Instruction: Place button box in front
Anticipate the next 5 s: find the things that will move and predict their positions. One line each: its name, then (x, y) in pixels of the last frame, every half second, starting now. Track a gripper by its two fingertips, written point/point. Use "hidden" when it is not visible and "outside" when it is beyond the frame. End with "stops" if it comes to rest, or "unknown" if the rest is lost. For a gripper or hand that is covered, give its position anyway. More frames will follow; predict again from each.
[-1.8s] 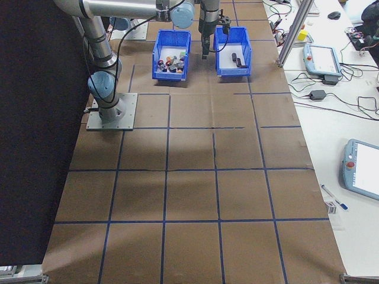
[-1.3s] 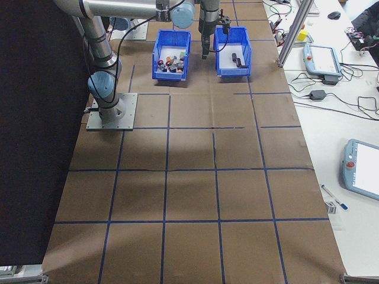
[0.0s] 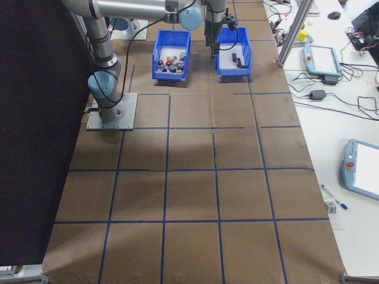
blue bin with colored buttons: (172, 55) (172, 55) (172, 55) (172, 55) (172, 55) (172, 55) (171, 55) (173, 53) (178, 48) (190, 36) (212, 29)
blue bin with black parts: (233, 52) (233, 52) (233, 52) (233, 52) (233, 52) (233, 52) (233, 51) (237, 51) (248, 52) (257, 64) (251, 80)
robot's left gripper: outside outside outside/(190, 3) (166, 15)/(180, 18) (157, 34)/(171, 35) (153, 40)/(166, 41) (156, 48)/(161, 48) (158, 51)/(158, 51) (165, 46)/(165, 46) (179, 31)/(179, 31) (199, 25)/(199, 25)
robot's right gripper: (208, 47)/(212, 59) (218, 44)/(230, 52) (222, 36)/(238, 39) (218, 33)/(233, 32) (212, 36)/(226, 35) (211, 44)/(220, 44) (214, 46)/(217, 46) (219, 43)/(220, 42) (230, 43)/(231, 42) (239, 57)/(241, 56) (232, 73)/(233, 73)

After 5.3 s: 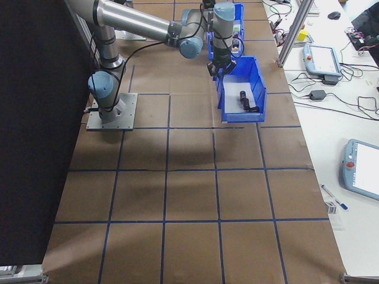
blue bin with colored buttons: (226, 30) (230, 39) (235, 48) (236, 54) (235, 56) stops
blue bin with black parts: (242, 89) (236, 93) (231, 96) (227, 97) (223, 97) (219, 96) (211, 94) (203, 92) (198, 82) (193, 71) (189, 63)
robot's left gripper: (212, 29)/(212, 29) (223, 42)/(223, 42) (223, 49)/(223, 49) (220, 52)/(221, 52) (218, 51)/(221, 51) (213, 48)/(227, 47) (208, 34)/(222, 34) outside/(207, 1) outside outside outside
robot's right gripper: (220, 80)/(222, 80) (208, 86)/(209, 86) (207, 89)/(208, 89) (207, 89)/(208, 89) (203, 88)/(205, 88) (197, 87)/(199, 87) (193, 86)/(195, 86) (184, 84)/(185, 84) (178, 77)/(180, 77) (174, 65)/(176, 65) (170, 57)/(172, 57)

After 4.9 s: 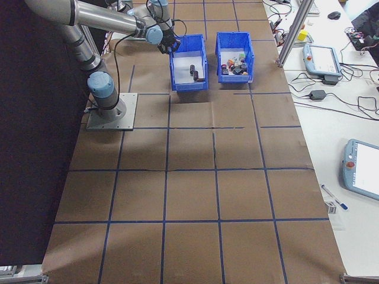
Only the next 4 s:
robot's right gripper: (171, 58)/(173, 58) (170, 58)/(172, 58) (171, 58)/(174, 57) (165, 56)/(179, 54) (165, 55)/(179, 53) (173, 50)/(187, 50) (184, 53)/(198, 57) (189, 48)/(197, 58) (200, 43)/(201, 55)

